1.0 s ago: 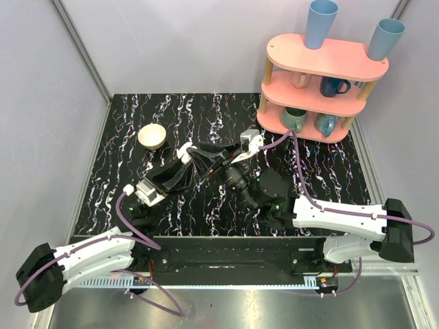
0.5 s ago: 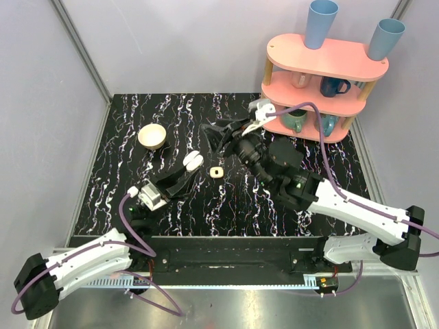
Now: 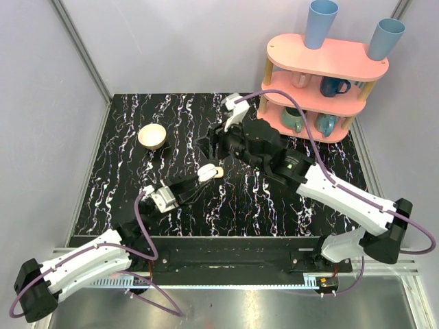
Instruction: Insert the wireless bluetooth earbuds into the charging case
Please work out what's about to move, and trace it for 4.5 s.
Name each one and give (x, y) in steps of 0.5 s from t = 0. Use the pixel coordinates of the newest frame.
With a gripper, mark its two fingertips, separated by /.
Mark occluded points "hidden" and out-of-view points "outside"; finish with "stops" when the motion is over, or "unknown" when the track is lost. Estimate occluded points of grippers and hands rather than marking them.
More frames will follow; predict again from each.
white earbud charging case: (207, 172) (214, 173) (217, 171) (225, 191) (224, 192) (223, 194) stops
left gripper: (203, 173)/(210, 180) (210, 172)/(216, 179) (214, 170)/(220, 178) (223, 187)/(226, 196) (222, 188)/(224, 198) (220, 189)/(223, 199) (219, 189)/(221, 200) (201, 170)/(206, 189) (193, 156)/(193, 173) (186, 148)/(192, 167)
right gripper: (203, 150)/(200, 142) (211, 166)/(207, 157) (232, 165)/(229, 150) (257, 167)/(261, 149) (255, 167)/(260, 149) (254, 168)/(258, 149) (251, 169)/(255, 150) (257, 167)/(262, 148) (294, 157)/(301, 142) (300, 159)/(306, 143)

